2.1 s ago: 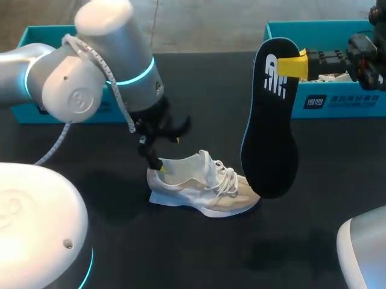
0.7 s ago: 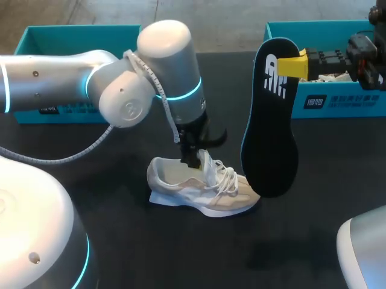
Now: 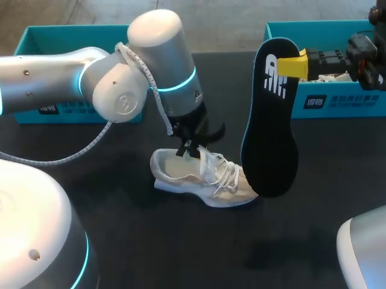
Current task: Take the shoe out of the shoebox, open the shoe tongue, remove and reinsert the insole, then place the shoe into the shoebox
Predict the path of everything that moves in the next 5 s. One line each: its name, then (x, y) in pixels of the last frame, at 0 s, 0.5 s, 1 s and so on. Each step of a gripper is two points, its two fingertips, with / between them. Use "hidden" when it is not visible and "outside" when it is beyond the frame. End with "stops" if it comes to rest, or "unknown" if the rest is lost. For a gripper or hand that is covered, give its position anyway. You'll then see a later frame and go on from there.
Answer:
white and beige sneaker: (203, 179) (201, 180) (197, 186) (192, 191) (188, 196) (184, 201) (185, 208) (186, 215) (190, 215) (194, 214) (194, 214)
robot's left gripper: (202, 158)/(202, 159) (200, 159)/(199, 160) (195, 167)/(193, 168) (198, 174)/(196, 174) (200, 173)/(198, 173) (192, 183)/(190, 183) (189, 193)/(187, 193) (194, 199)/(192, 199) (204, 199)/(202, 199) (214, 199)/(201, 200) (235, 184)/(202, 191)

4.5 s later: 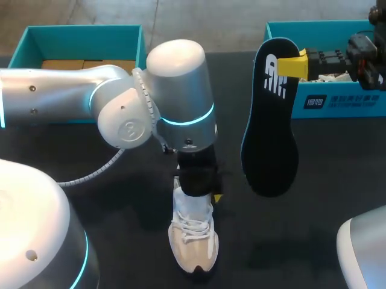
black and blue insole: (271, 120) (271, 120) (271, 120) (271, 120) (271, 120) (271, 120) (271, 119) (276, 110) (282, 95) (277, 88) (273, 82)
robot's left gripper: (214, 199)/(201, 200) (235, 184)/(202, 191) (230, 156)/(199, 171) (218, 130)/(196, 154) (209, 112)/(199, 142) (201, 94)/(201, 127) stops
robot's right gripper: (278, 68)/(278, 67) (278, 68)/(278, 67) (278, 68)/(278, 67) (278, 68)/(278, 67) (278, 68)/(278, 67) (278, 68)/(278, 67) (278, 68)/(278, 67) (289, 57)/(289, 56) (290, 34)/(290, 34) (280, 22)/(280, 23) (278, 17)/(278, 18)

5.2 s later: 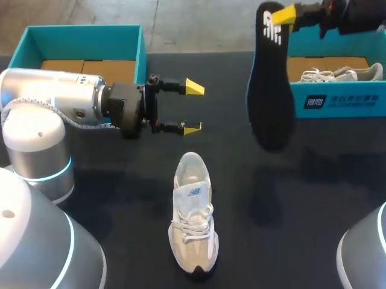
black and blue insole: (271, 79) (255, 98) (247, 102) (242, 100) stops
robot's left gripper: (203, 93)/(201, 124) (203, 93)/(201, 124) (203, 93)/(201, 124) (203, 93)/(201, 124) (203, 93)/(201, 124) (204, 85)/(204, 114) (224, 84)/(224, 111) (235, 81)/(235, 107) (237, 89)/(236, 99) (239, 89)/(239, 96) (241, 91)/(241, 93)
robot's right gripper: (272, 22)/(272, 22) (257, 48)/(257, 49) (250, 50)/(250, 50) (244, 47)/(244, 48) stops

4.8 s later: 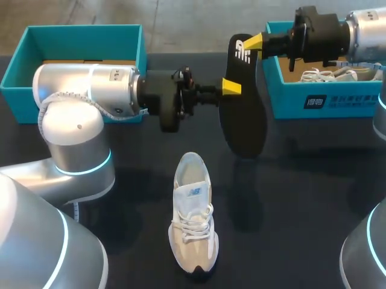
black and blue insole: (242, 99) (236, 100) (230, 101) (220, 104) (198, 115) (185, 118) (179, 112) (178, 105) (179, 101) (180, 91) (179, 90)
robot's left gripper: (241, 90)/(240, 95) (241, 91)/(241, 93) (236, 91)/(236, 93) (215, 94)/(215, 96) (194, 106)/(194, 108) (180, 109)/(180, 112) (176, 108)/(176, 111) (177, 105)/(176, 107) (177, 104)/(176, 106) (176, 96)/(176, 97) (174, 92)/(174, 93)
robot's right gripper: (244, 47)/(244, 48) (244, 46)/(244, 48) (245, 37)/(245, 61) (246, 56)/(245, 84) stops

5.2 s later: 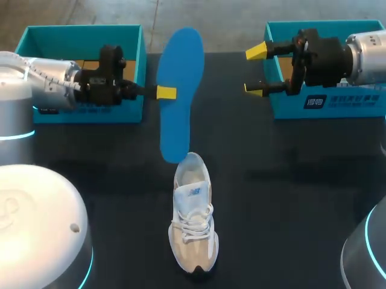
black and blue insole: (180, 92) (178, 101) (179, 107) (184, 110) stops
robot's left gripper: (176, 93)/(176, 93) (175, 93)/(175, 92) (178, 97)/(177, 95) (182, 99)/(182, 98) stops
robot's right gripper: (246, 58)/(245, 86) (246, 58)/(245, 86) (246, 58)/(245, 86) (246, 58)/(245, 86) (246, 58)/(245, 86) (240, 56)/(243, 85) (219, 32)/(236, 64) (193, 27)/(223, 55) (167, 33)/(208, 53) (141, 50)/(187, 60) (125, 59)/(172, 63)

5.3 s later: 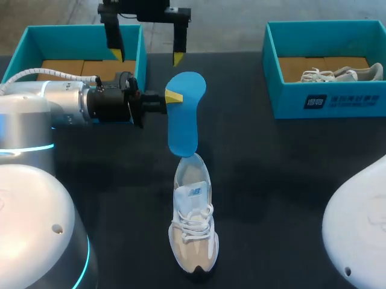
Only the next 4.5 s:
black and blue insole: (185, 113) (185, 113) (185, 113) (185, 113) (185, 113) (185, 113) (185, 113) (185, 113) (184, 101) (176, 83)
robot's left gripper: (182, 100)/(182, 99) (182, 100)/(182, 99) (182, 100)/(182, 99) (182, 100)/(182, 99) (182, 100)/(182, 99) (182, 100)/(182, 99) (182, 100)/(182, 99) (182, 100)/(182, 99) (183, 96)/(183, 95) (171, 73)/(171, 72)
robot's right gripper: (125, 62)/(171, 64) (134, 56)/(181, 64) (168, 53)/(211, 67) (192, 58)/(228, 79) (205, 58)/(231, 82) (212, 60)/(225, 87) (215, 63)/(214, 91) stops

